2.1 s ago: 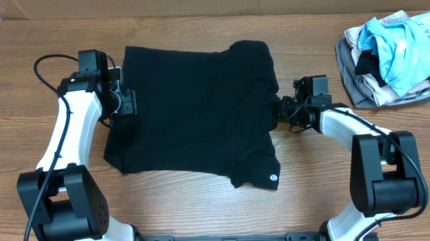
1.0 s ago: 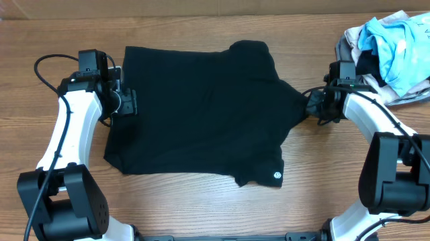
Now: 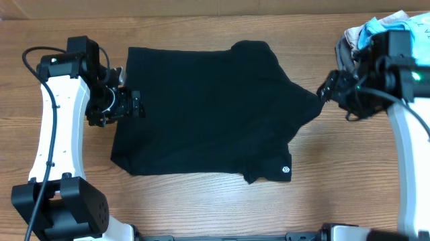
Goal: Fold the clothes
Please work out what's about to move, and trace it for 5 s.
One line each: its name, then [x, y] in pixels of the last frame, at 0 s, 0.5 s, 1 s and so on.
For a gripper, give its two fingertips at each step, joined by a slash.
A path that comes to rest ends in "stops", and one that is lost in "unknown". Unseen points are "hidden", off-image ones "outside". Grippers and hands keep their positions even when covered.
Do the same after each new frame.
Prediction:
black t-shirt: [209, 110] [209, 110] [209, 110] [209, 110] [210, 110] [211, 109] [211, 108] [211, 107] [212, 107] [212, 106] [213, 102]
robot's left gripper: [116, 121]/[144, 115] [111, 133]/[144, 122] [121, 155]/[147, 144] [133, 164]/[137, 162] [123, 155]/[123, 155] [116, 139]/[116, 139] [116, 137]/[116, 136] [115, 133]/[115, 133] [114, 137]/[114, 137] [108, 137]/[108, 137] [107, 122]/[107, 122]
robot's right gripper: [319, 94]/[341, 104] [310, 123]/[341, 133] [288, 149]/[314, 156] [285, 159]/[310, 167] [283, 161]/[306, 169] [268, 173]/[286, 181] [265, 176]/[283, 184] [267, 173]/[275, 177] [284, 185]/[284, 185] [288, 178]/[288, 178] [272, 133]/[272, 133]

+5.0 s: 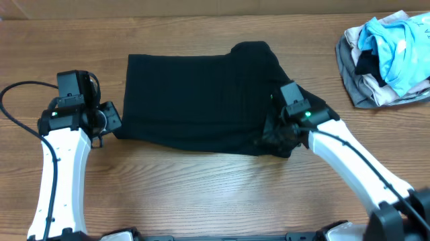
robot's left gripper: [107, 122]/[107, 122] [108, 127]/[108, 127] [104, 124]/[105, 124] [114, 116]/[115, 116] [116, 103]/[122, 100] [98, 56]/[124, 52] [125, 54]/[146, 53] [133, 50]/[155, 51] [130, 55]/[151, 56] [138, 57]/[144, 58] [138, 68]/[138, 68]
robot's right gripper: [272, 133]/[272, 133] [290, 117]/[290, 117] [293, 109]/[293, 109] [280, 106]/[281, 106] [272, 100]/[284, 102] [269, 67]/[304, 69] [271, 69]/[306, 70] [271, 69]/[306, 70] [268, 72]/[303, 73] [268, 71]/[302, 71] [268, 45]/[293, 46]

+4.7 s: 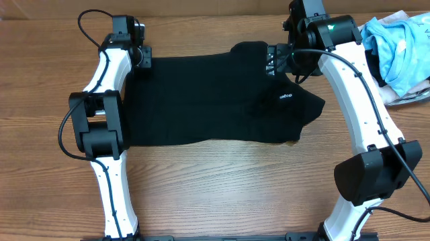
black t-shirt: [214, 100] [216, 101] [216, 102] [216, 102] [217, 102] [218, 106] [218, 111] [218, 114] [218, 116] stops
robot's left gripper: [141, 59]/[141, 59] [138, 70]/[138, 70] [142, 78]/[142, 78] [142, 77]/[142, 77] [140, 74]/[140, 74] [132, 75]/[132, 75] [125, 91]/[125, 91] [128, 107]/[129, 107] [118, 120]/[145, 118] [117, 86]/[148, 82] [106, 61]/[138, 57]
robot's right gripper: [269, 67]/[299, 68] [262, 33]/[289, 33] [254, 47]/[280, 48] [261, 50]/[274, 51] [270, 44]/[272, 45] [283, 66]/[284, 66] [281, 72]/[281, 72] [284, 98]/[284, 98] [281, 112]/[303, 116] [275, 85]/[300, 87] [248, 102]/[271, 98]

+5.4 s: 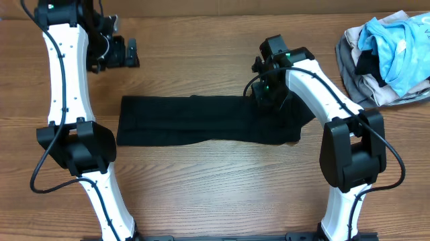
black t-shirt: [217, 119] [217, 119] [217, 119] [217, 119] [217, 119] [217, 119] [216, 119] [212, 119] [208, 120] [207, 119] [212, 118]
robot's left gripper: [107, 70]/[139, 65] [121, 105]/[149, 101] [126, 118]/[153, 115] [112, 112]/[141, 109] [98, 122]/[131, 116] [112, 124]/[142, 120] [125, 121]/[142, 120] [129, 128]/[129, 128] [108, 105]/[109, 104] [167, 96]/[176, 98] [155, 100]/[185, 109]
robot's right gripper: [260, 104]/[265, 103] [253, 111]/[277, 107] [251, 114]/[279, 110] [250, 114]/[279, 110] [251, 114]/[279, 110] [252, 114]/[281, 110] [249, 99]/[279, 97] [308, 34]/[349, 37] [294, 48]/[333, 52] [289, 58]/[327, 63] [282, 77]/[316, 83]

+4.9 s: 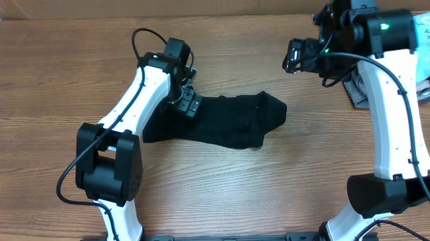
black t-shirt: [212, 118] [212, 118] [212, 118] [210, 118] [220, 117] [222, 116] [207, 120] [196, 120] stops
robot's left gripper: [162, 101]/[190, 111] [134, 83]/[166, 88] [126, 85]/[158, 89] [126, 86]/[158, 90] [120, 84]/[152, 86] [108, 80]/[141, 80] [106, 77]/[139, 77] stops
robot's right gripper: [284, 69]/[320, 74] [270, 108]/[299, 113] [260, 119]/[284, 121] [272, 126]/[272, 126] [300, 106]/[300, 106] [244, 96]/[244, 96] [188, 113]/[188, 113] [168, 104]/[169, 104] [161, 116]/[187, 105] [207, 97]/[224, 96] [187, 124]/[187, 124]

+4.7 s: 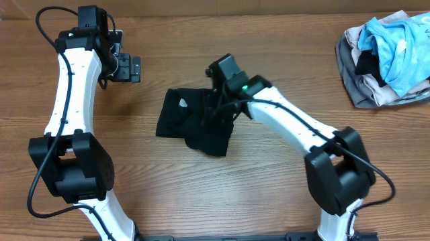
black t-shirt: [198, 120] [198, 121] [198, 121] [198, 121] [201, 117] [228, 111] [253, 107] [263, 107] stops
robot's left gripper: [104, 76]/[137, 76] [104, 76]/[137, 75] [104, 76]/[137, 75] [104, 75]/[137, 74] [104, 75]/[137, 74] [107, 75]/[139, 74] [108, 75]/[141, 73] [104, 75]/[137, 73] [88, 80]/[120, 74] stops
robot's right gripper: [203, 108]/[203, 108] [188, 127]/[188, 127] [184, 99]/[213, 98] [211, 126]/[211, 126] [228, 118]/[228, 118] [262, 110]/[262, 110] [302, 94]/[311, 95] [241, 78]/[265, 75] [231, 97]/[258, 93] [222, 106]/[246, 102] [243, 104]/[244, 104]

